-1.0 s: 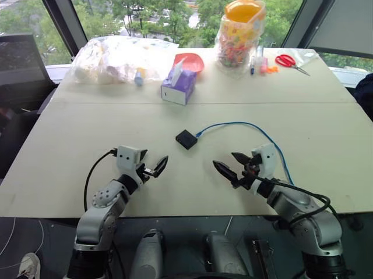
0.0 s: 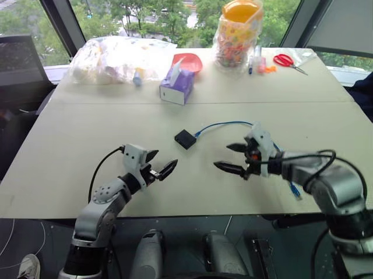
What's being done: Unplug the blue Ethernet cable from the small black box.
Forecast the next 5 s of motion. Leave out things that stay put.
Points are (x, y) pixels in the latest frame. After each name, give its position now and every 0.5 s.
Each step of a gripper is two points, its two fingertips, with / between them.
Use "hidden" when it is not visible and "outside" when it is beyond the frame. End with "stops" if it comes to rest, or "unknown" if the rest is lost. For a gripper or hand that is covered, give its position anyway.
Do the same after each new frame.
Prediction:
small black box: (185, 139) (185, 139) (183, 139) (175, 135) (182, 124) (174, 124) (169, 128) (164, 136) (170, 141) stops
blue Ethernet cable: (266, 136) (266, 136) (264, 137) (258, 139) (263, 141) (259, 141) (257, 143) (254, 148) (257, 151) (258, 153) (260, 156)
left gripper: (159, 151)/(178, 160) (152, 153)/(172, 161) (145, 153)/(166, 161) (141, 149)/(162, 158) (147, 129)/(164, 139) (163, 124)/(175, 136) (171, 128)/(174, 132) (166, 135)/(168, 140) (172, 138)/(173, 145) stops
right gripper: (226, 146)/(213, 163) (209, 121)/(209, 142) (194, 129)/(198, 144) (186, 137)/(186, 142) (191, 126)/(191, 130) (187, 125)/(187, 129) (184, 127)/(184, 131) (190, 124)/(190, 158) (189, 132)/(187, 158) (188, 138)/(184, 153) (188, 143)/(184, 151)

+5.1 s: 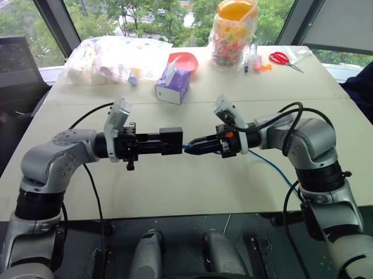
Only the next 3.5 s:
small black box: (171, 141) (171, 142) (171, 142) (171, 142) (171, 143) (164, 144) (169, 143) (180, 138)
blue Ethernet cable: (260, 157) (261, 158) (261, 157) (261, 157) (261, 157) (268, 154) (273, 146) (273, 141)
left gripper: (173, 139)/(174, 145) (173, 139)/(174, 146) (173, 139)/(174, 146) (173, 139)/(174, 146) (173, 140)/(174, 147) (166, 142)/(167, 148) (171, 141)/(172, 147) (181, 136)/(183, 141)
right gripper: (188, 144)/(184, 151) (188, 144)/(184, 154) (188, 143)/(184, 153) (186, 143)/(184, 152) (186, 145)/(184, 151) (194, 139)/(192, 144) (204, 122)/(202, 125) (223, 106)/(212, 112)

